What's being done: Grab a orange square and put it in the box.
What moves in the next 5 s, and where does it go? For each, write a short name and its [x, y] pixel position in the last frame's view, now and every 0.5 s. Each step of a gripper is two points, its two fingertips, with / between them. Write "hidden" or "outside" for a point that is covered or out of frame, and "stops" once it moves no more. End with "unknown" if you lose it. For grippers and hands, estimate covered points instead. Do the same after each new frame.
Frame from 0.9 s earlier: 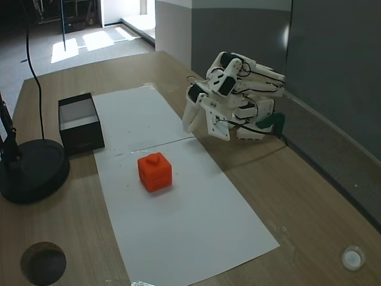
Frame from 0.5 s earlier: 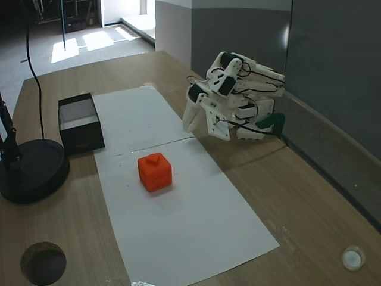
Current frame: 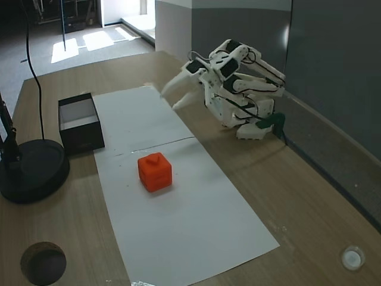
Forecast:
orange cube: [155, 172] [155, 172] [155, 172] [155, 172] [154, 171] [124, 114] [88, 59] [82, 82] [81, 105] [79, 111] [76, 117]
white gripper: [161, 97]/[173, 108] [158, 56]/[174, 85] [154, 115]/[180, 117] [147, 163]/[177, 147] [145, 175]/[167, 161] [114, 113]/[131, 109] [79, 53]/[94, 56] [74, 75]/[89, 79] [87, 87]/[101, 90] [123, 61]/[133, 64] [159, 35]/[164, 38]

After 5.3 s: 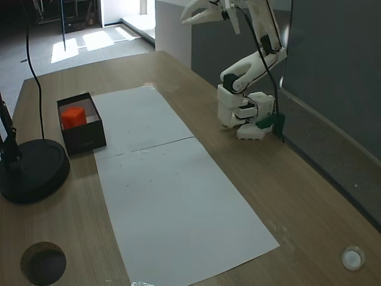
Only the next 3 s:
white gripper: [181, 20]/[183, 23] [193, 34]/[193, 38] [199, 33]/[199, 36] [199, 37]/[200, 41] [189, 69]/[191, 72] [183, 108]/[186, 110] [185, 129]/[189, 130]

